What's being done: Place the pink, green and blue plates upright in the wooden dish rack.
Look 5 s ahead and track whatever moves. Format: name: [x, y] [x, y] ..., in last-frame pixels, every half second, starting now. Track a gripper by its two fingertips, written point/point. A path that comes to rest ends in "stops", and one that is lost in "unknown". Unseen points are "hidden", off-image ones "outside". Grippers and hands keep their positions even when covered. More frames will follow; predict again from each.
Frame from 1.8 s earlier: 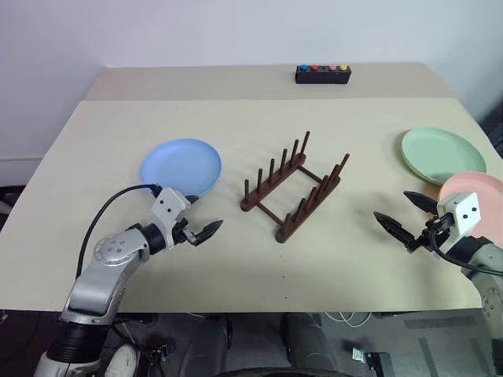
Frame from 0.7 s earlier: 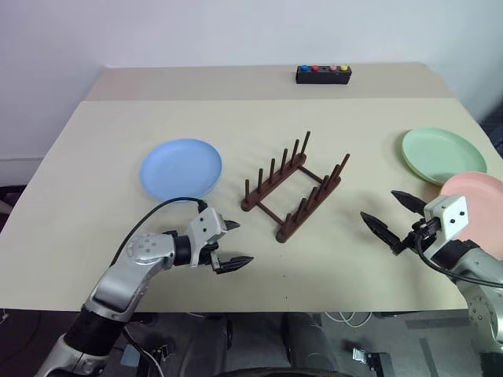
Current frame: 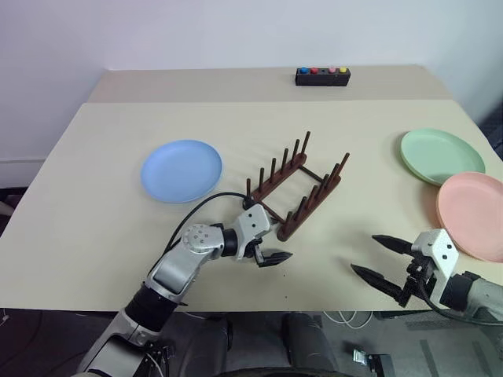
dark wooden dish rack: [293, 191] [306, 187] [320, 194] [334, 200] [338, 201] [338, 201] [335, 200] [328, 186] [320, 172] stops
left gripper: [281, 221]/[293, 254] [281, 223]/[287, 238] [282, 223]/[285, 234] [286, 221]/[289, 234] [287, 225]/[289, 236] [284, 238]/[285, 244] [293, 238]/[294, 241] [293, 218]/[295, 221] [289, 199]/[290, 202] [287, 205]/[289, 207] [295, 226]/[296, 229]
right gripper: [350, 264]/[372, 236] [344, 258]/[366, 230] [340, 258]/[362, 229] [341, 266]/[364, 237] [353, 266]/[370, 243] [375, 255]/[381, 246] [383, 237]/[385, 234] [374, 219]/[376, 216] [364, 201]/[366, 198] [372, 205]/[376, 202] [409, 223]/[443, 206]

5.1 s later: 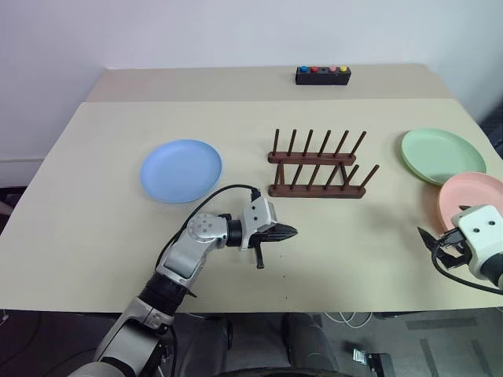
pink plate: [484, 217] [487, 216] [490, 186] [459, 105] [370, 91] [358, 96] [365, 103] [373, 109] [379, 114] [373, 142] [373, 142]
left gripper: [297, 230]/[298, 233] [301, 232]/[302, 235] [303, 233]/[304, 236] [301, 228]/[302, 231] [291, 223]/[291, 226] [287, 220]/[287, 223] stops
right gripper: [417, 227]/[459, 207] [436, 229]/[456, 216] [446, 212]/[452, 205] [418, 152]/[423, 147] [363, 127]/[373, 121] [359, 124]/[369, 119] [368, 124]/[378, 120] [378, 125]/[388, 122] [387, 129]/[397, 126] [387, 137]/[404, 126] [428, 145]/[464, 134]

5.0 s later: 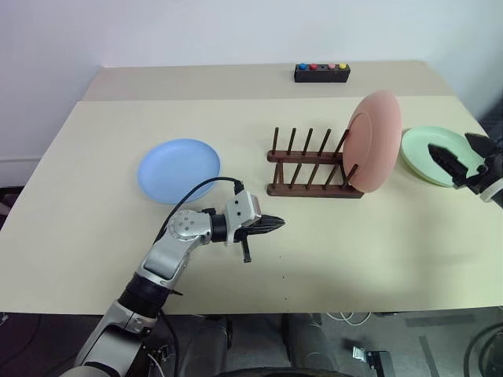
green plate: [444, 157] [444, 156] [468, 149] [491, 41] [377, 39] [324, 69] [327, 97] [334, 105] [336, 111] [334, 131] [332, 141]
left gripper: [284, 221]/[285, 224] [285, 220]/[286, 223] [283, 221]/[284, 225] [283, 221]/[284, 225] [277, 218]/[278, 221] [268, 212]/[268, 215] [263, 209]/[264, 212] stops
right gripper: [428, 145]/[464, 134] [416, 186]/[442, 174] [440, 178]/[447, 170] [448, 96]/[454, 90] [359, 101]/[373, 92] [317, 124]/[334, 117] [320, 139]/[336, 134] [325, 141]/[343, 138] [328, 145]/[345, 142] [322, 154]/[347, 136] [321, 150]/[350, 123]

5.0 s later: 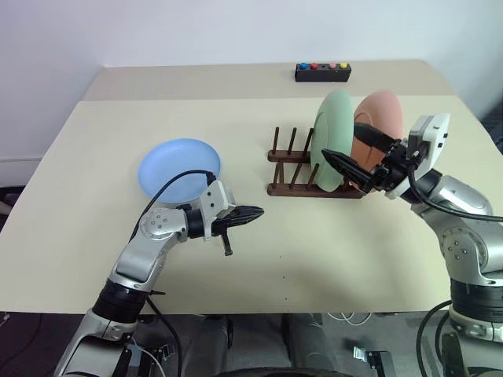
blue plate: [181, 170] [181, 170] [181, 170] [181, 170] [181, 170] [183, 163] [196, 128] [211, 87] [257, 82] stops
left gripper: [263, 209]/[264, 212] [259, 206]/[259, 209] [256, 204]/[257, 207] [211, 195]/[216, 192] [167, 185]/[176, 177] [147, 169]/[159, 160] [154, 126]/[161, 120] [163, 80]/[166, 76] [205, 71]/[208, 67] [207, 72]/[210, 68] [145, 26]/[181, 9]
right gripper: [321, 150]/[350, 123] [327, 118]/[361, 76] [325, 119]/[359, 76] [301, 149]/[326, 104] [278, 180]/[293, 132] [262, 194]/[272, 147] [260, 179]/[270, 134] [255, 162]/[264, 118] [251, 156]/[256, 115] [253, 148]/[251, 140] [254, 147]/[251, 139]

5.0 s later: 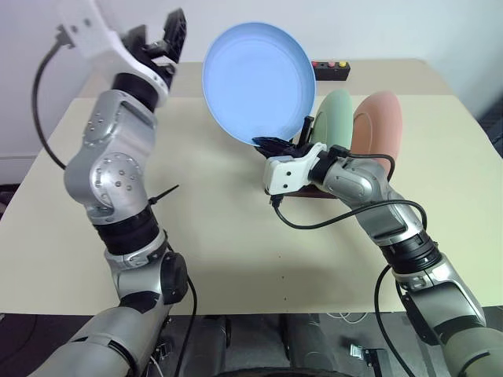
blue plate: [259, 84] [254, 54] [261, 61] [270, 88] [276, 99] [281, 105] [285, 124] [289, 139] stops
left gripper: [145, 26]/[181, 9] [152, 99]/[187, 102] [187, 153]/[215, 174] [211, 173]/[234, 200] [212, 174]/[236, 200] [214, 174]/[237, 201] [213, 174]/[236, 201] [213, 174]/[237, 201] [218, 176]/[241, 203] [224, 179]/[246, 205] [228, 181]/[250, 207]
right gripper: [254, 147]/[251, 139] [243, 119]/[246, 112] [252, 107]/[264, 101] [262, 112]/[280, 109] [266, 117]/[284, 115] [270, 119]/[287, 117] [265, 125]/[295, 117] [261, 130]/[300, 115] [322, 156]/[362, 137] [382, 181]/[423, 159] [425, 211]/[464, 189]

